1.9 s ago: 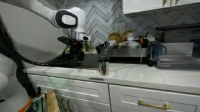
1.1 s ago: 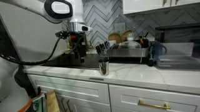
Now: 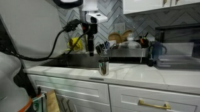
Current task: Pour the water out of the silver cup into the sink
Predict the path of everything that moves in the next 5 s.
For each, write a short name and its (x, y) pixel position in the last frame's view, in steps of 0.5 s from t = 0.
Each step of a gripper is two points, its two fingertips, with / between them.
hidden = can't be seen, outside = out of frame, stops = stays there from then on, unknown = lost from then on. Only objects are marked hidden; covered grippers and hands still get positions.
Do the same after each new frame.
silver cup: (104, 67) (104, 67) (104, 67) (104, 67) (103, 66) (99, 62) (96, 58) (93, 55) (90, 54) (88, 44) (83, 33)
gripper: (92, 56)/(92, 49) (99, 56)/(101, 49) (102, 60)/(104, 53) (104, 61)/(106, 56) (105, 62)/(107, 58) (105, 62)/(106, 61) (102, 57)/(102, 57) (90, 48)/(90, 48) (90, 49)/(90, 49) (90, 41)/(90, 41) (85, 31)/(85, 31)

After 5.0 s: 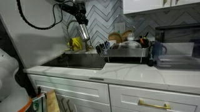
silver cup: (83, 33) (85, 29) (85, 25) (85, 21) (84, 17) (85, 14) (86, 11) (86, 8) stops
gripper: (85, 31)/(85, 31) (87, 28)/(87, 28) (88, 27)/(88, 27) (85, 23)/(85, 23) (86, 19)/(86, 19) (87, 17)/(87, 17) (87, 13)/(87, 13) (87, 11)/(87, 11) (87, 9)/(88, 10) stops

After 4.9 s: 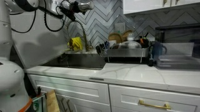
silver cup: (86, 6) (89, 14) (93, 22) (96, 28) (95, 32) (96, 40) (98, 49) (99, 55) (101, 62) (102, 64) (103, 67)
gripper: (87, 9)/(87, 9) (88, 15)/(88, 15) (93, 23)/(93, 23) (94, 29)/(94, 29) (93, 29)/(93, 29) (94, 37)/(94, 37) (97, 48)/(97, 48) (97, 49)/(97, 49) (100, 57)/(100, 57) (102, 61)/(102, 61) (103, 63)/(103, 62)

